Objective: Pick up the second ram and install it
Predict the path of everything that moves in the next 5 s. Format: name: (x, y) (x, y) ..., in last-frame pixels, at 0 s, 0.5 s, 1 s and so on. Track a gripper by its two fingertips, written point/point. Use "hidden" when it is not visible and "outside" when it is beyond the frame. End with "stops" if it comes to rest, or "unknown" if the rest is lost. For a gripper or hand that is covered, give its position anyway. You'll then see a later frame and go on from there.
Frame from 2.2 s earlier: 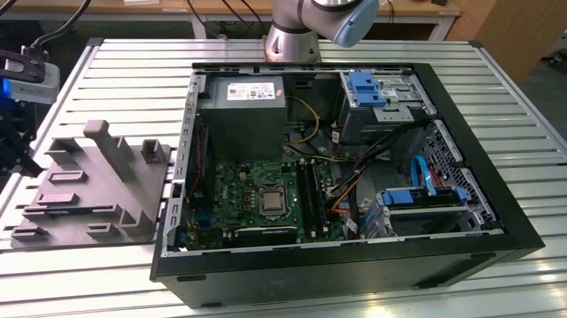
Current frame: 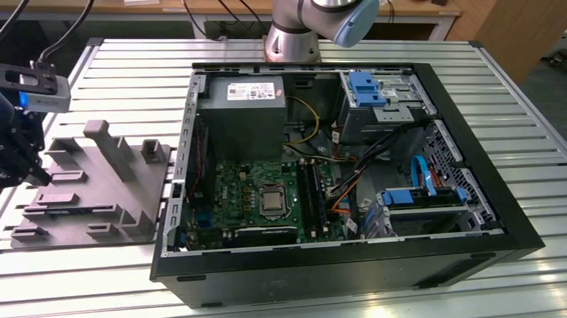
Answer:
gripper: (47, 187)/(46, 187) (50, 190)/(50, 190) (54, 193)/(54, 193) (54, 195)/(54, 195) (56, 197)/(56, 197) (58, 200)/(58, 200) (59, 201)/(59, 201) (60, 203)/(60, 203) (61, 205)/(61, 205) stops

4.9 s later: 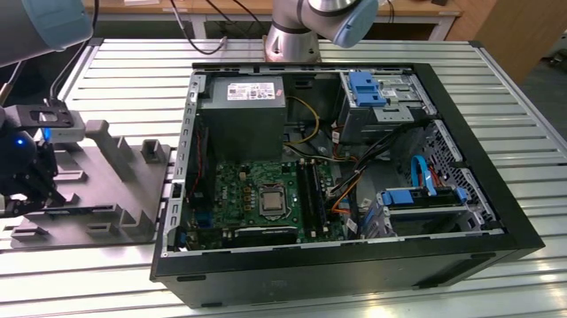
gripper: (62, 208)/(62, 208) (62, 209)/(62, 209) (62, 210)/(62, 210) (62, 210)/(62, 210) (63, 208)/(61, 213) (65, 205)/(60, 216) (65, 206)/(61, 217) stops

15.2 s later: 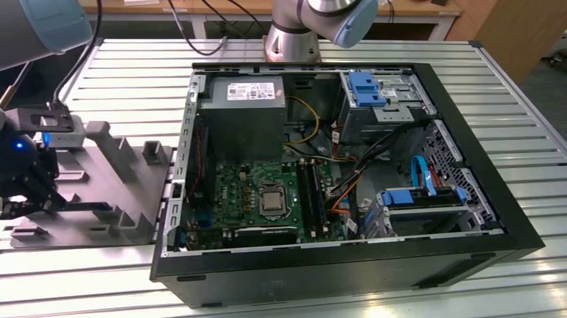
RAM stick: (66, 208) (62, 203) (57, 199) (50, 193) (43, 186) (33, 178) (23, 169) (12, 160) (6, 150) (2, 140) (0, 129)
gripper: (62, 209)/(62, 210) (58, 205)/(57, 206) (52, 200)/(51, 201) (44, 195)/(44, 196) (36, 188)/(36, 189) (26, 180)/(26, 181) (16, 172)/(15, 173) (4, 163)/(3, 164) outside outside outside

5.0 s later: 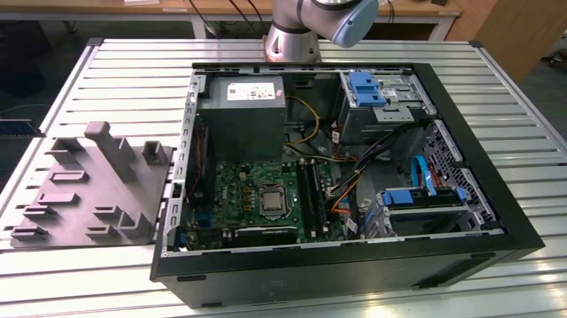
RAM stick: (0, 129) (0, 126) (0, 124) (0, 124) (3, 124) (12, 123) (30, 123) (51, 122) (72, 122) (93, 121) (115, 120)
gripper: outside outside outside outside outside outside (22, 125)/(21, 126) (44, 125)/(43, 126) (65, 124)/(65, 125) (87, 123)/(86, 125) (108, 123)/(107, 124)

